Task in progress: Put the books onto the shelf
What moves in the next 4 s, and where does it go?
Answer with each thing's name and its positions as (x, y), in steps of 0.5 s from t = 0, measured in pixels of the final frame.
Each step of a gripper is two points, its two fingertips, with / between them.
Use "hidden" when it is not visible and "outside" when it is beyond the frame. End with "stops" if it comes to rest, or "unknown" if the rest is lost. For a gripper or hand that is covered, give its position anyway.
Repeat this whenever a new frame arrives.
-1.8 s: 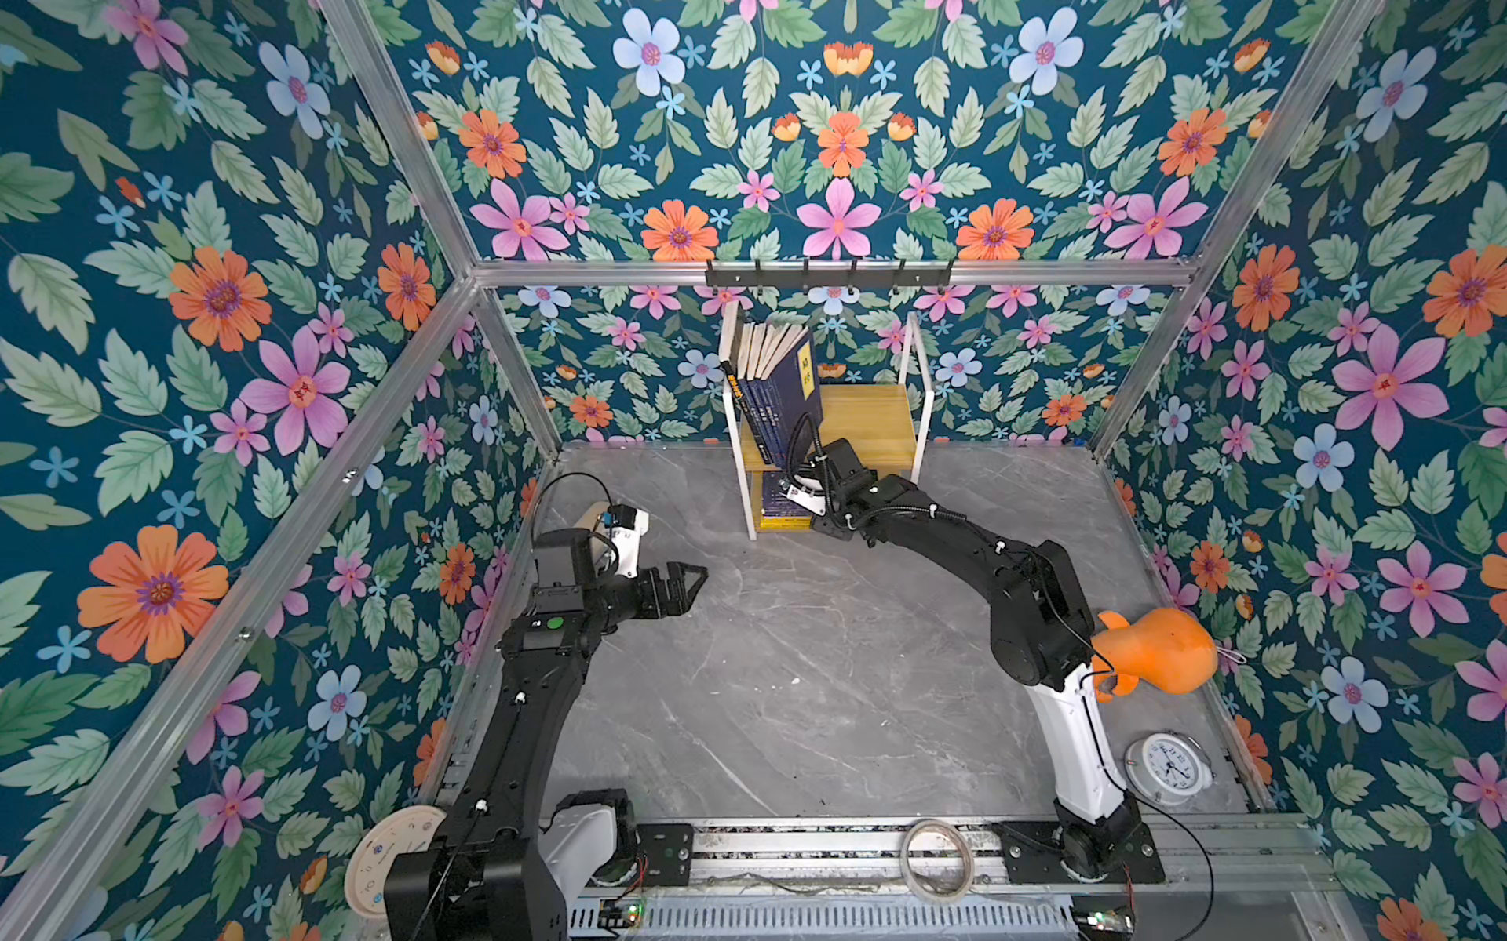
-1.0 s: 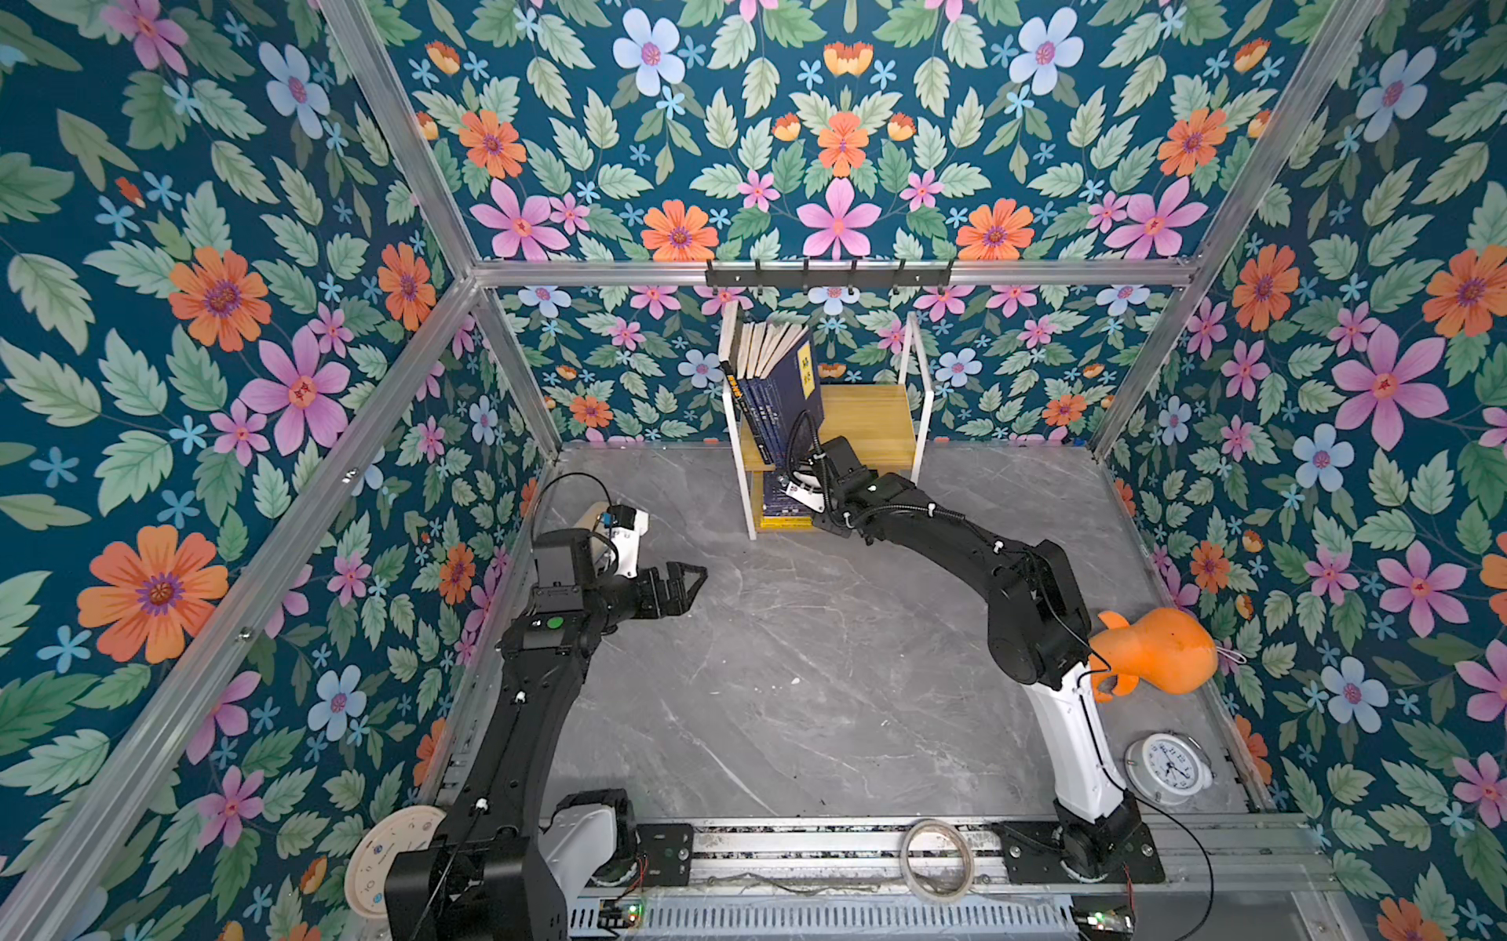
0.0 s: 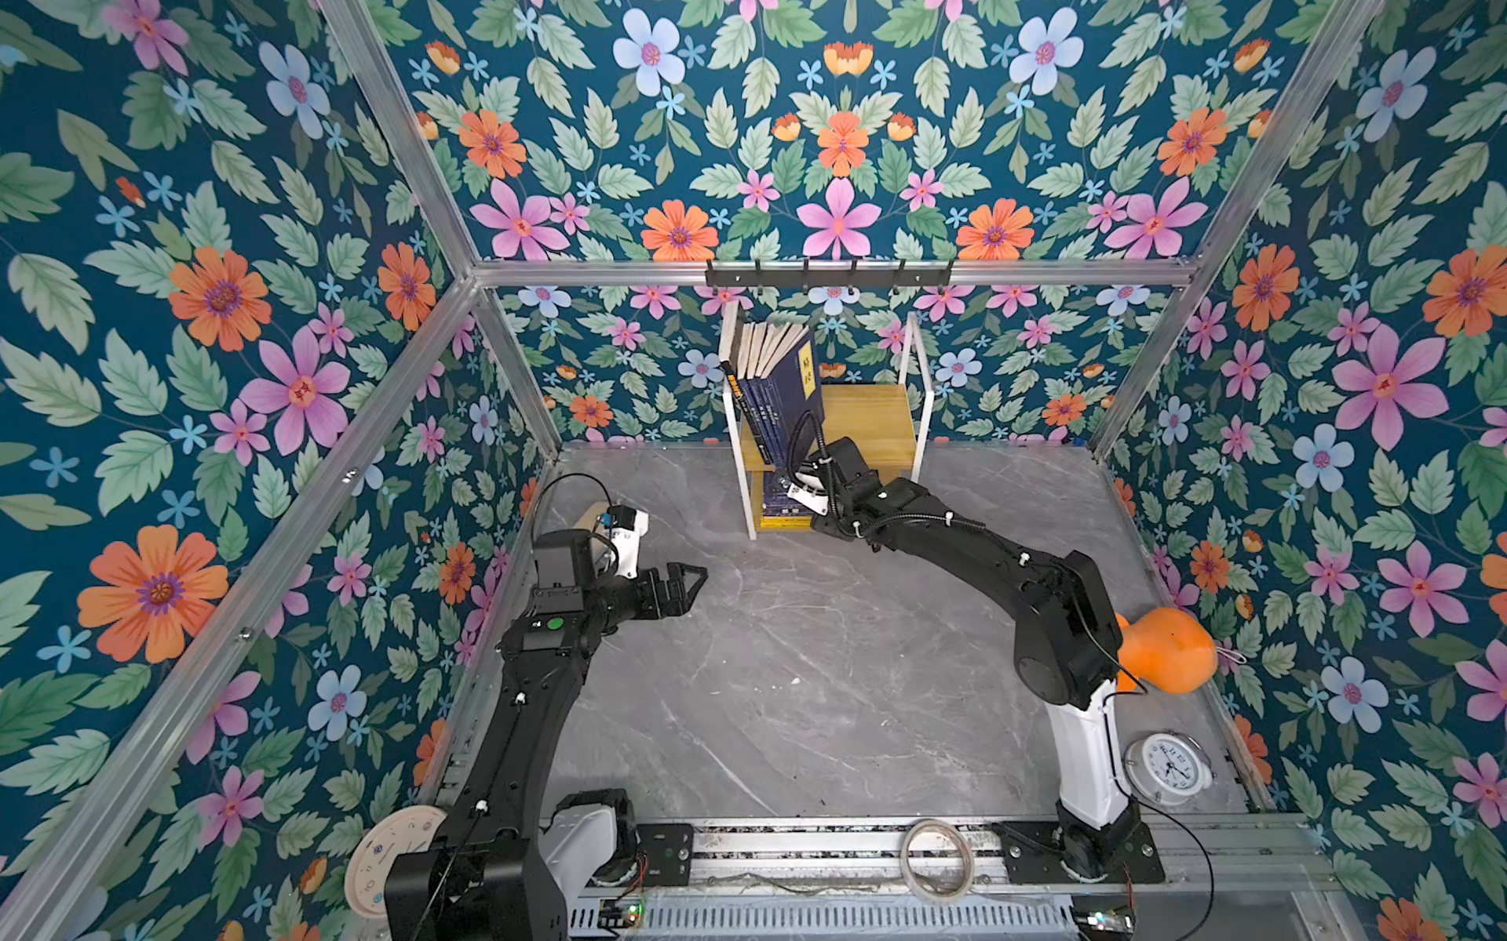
left gripper: (706, 567)/(702, 576) (701, 564)/(697, 573) (693, 563)/(688, 572) (697, 572)/(690, 579) (690, 574)/(685, 582) (684, 576)/(681, 585) (673, 568)/(672, 578) (662, 558)/(662, 569) (662, 558)/(662, 569)
right gripper: (808, 510)/(808, 518) (847, 553)/(849, 561) (913, 605)/(915, 614) (967, 607)/(967, 618) (987, 602)/(986, 614) (1007, 598)/(1005, 610) (1009, 583)/(1007, 595) (1008, 567)/(1005, 579) (1008, 567)/(1005, 579)

